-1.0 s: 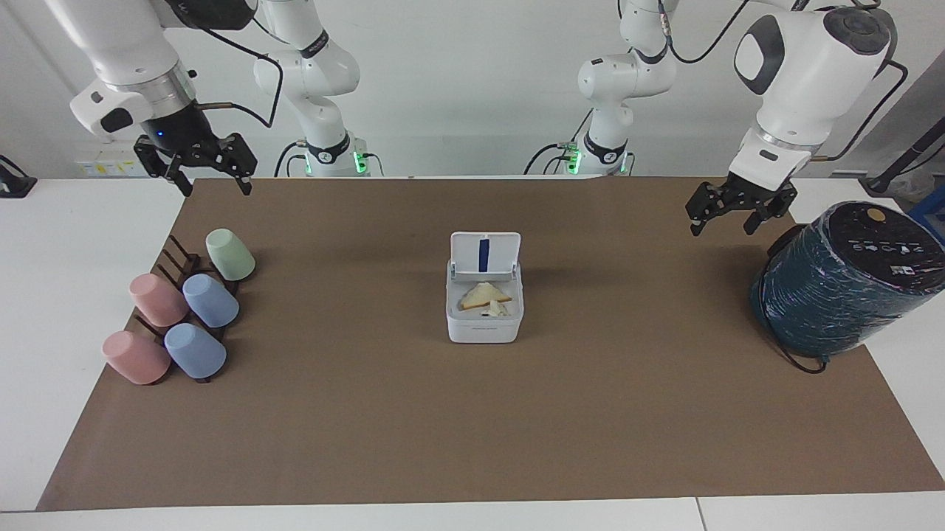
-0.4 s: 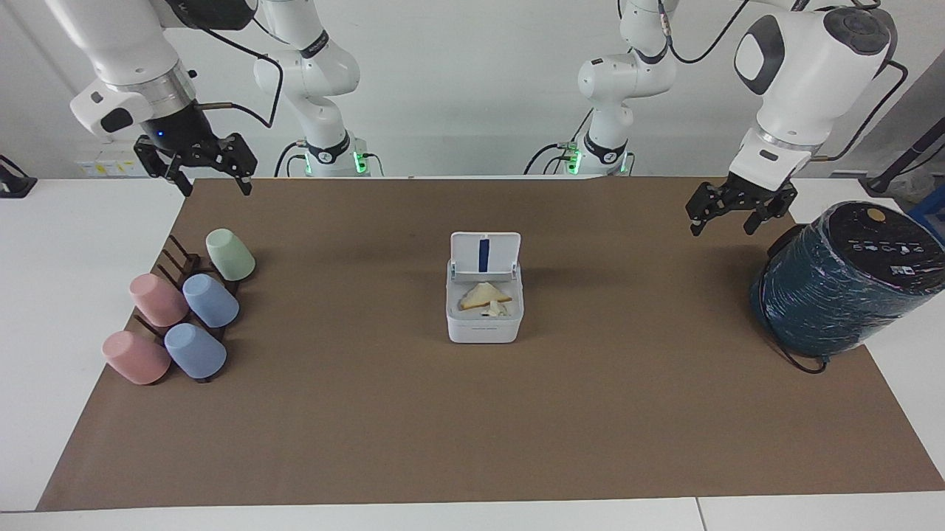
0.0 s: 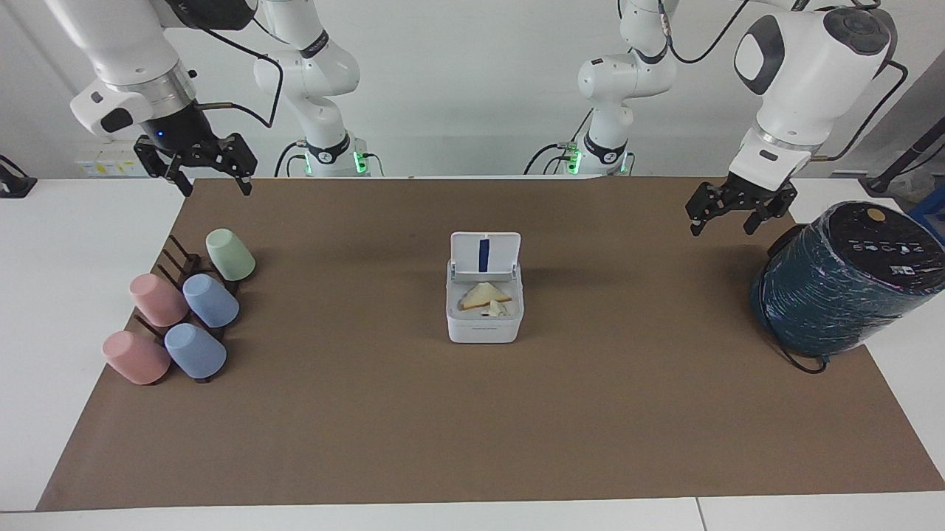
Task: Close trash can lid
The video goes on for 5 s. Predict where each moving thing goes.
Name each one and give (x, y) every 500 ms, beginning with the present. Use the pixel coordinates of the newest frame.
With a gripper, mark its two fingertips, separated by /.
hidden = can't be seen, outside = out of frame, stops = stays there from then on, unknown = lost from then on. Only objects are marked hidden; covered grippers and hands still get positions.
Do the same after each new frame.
white trash can lid: (484, 254) (484, 254) (484, 254) (484, 254) (484, 254) (484, 254) (484, 254) (484, 254) (484, 264) (484, 274) (484, 286)
robot's left gripper: (698, 232)/(747, 231) (700, 232)/(749, 230) (699, 232)/(748, 231) (698, 232)/(747, 231) (641, 234)/(687, 237) (583, 222)/(591, 223) (527, 218)/(531, 218) (498, 235)/(502, 235) (493, 261)/(497, 261) (494, 277)/(498, 277) (486, 296)/(490, 297)

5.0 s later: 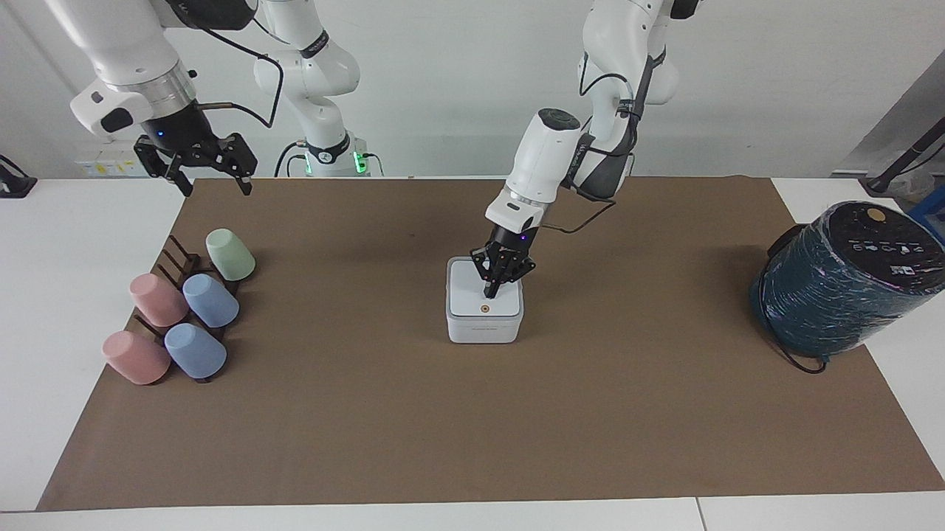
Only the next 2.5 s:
robot's left gripper: (486, 297)/(489, 297) (484, 302)/(487, 303) (490, 302)/(494, 303) (551, 292)/(560, 290) (653, 246)/(664, 246) (676, 217)/(711, 215)

